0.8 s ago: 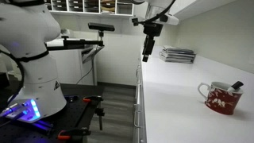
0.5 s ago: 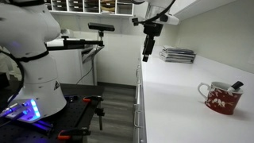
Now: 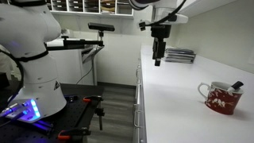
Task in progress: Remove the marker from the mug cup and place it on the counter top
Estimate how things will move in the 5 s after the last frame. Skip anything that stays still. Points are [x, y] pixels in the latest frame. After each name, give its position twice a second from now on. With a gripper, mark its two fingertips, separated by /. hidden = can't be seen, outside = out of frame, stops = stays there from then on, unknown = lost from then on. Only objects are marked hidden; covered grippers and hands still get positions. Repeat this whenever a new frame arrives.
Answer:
marker with black cap: [228, 93] [228, 93] [229, 93] [229, 93] [230, 94] [233, 95] stops
red mug with white bird pattern: [223, 98] [223, 98] [224, 97] [224, 97] [226, 98] [231, 99] [232, 99] [231, 99] stops
gripper: [157, 65]/[154, 59] [206, 87]/[194, 78] [230, 85]/[213, 77] [238, 86]/[219, 77] [241, 91]/[222, 82] [240, 92]/[230, 87] [240, 89]/[234, 86] [236, 88]/[231, 86] [237, 88]/[223, 82] [247, 87]/[233, 82] [249, 88]/[239, 84]

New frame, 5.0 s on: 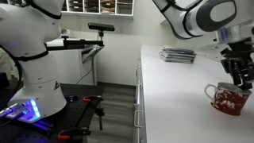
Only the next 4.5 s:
marker with black cap: [233, 94] [235, 90] [237, 87] [230, 81] [217, 72] [203, 63] [176, 59] [167, 56] [168, 64] [181, 76]
gripper: [249, 88]/[239, 84] [246, 89]/[241, 87] [247, 84]/[242, 82] [251, 74]/[246, 72] [247, 60]/[243, 59] [241, 38]/[236, 38] [169, 60]/[168, 58] [178, 54]/[178, 51] [172, 62]/[173, 60] [186, 80]/[189, 78]

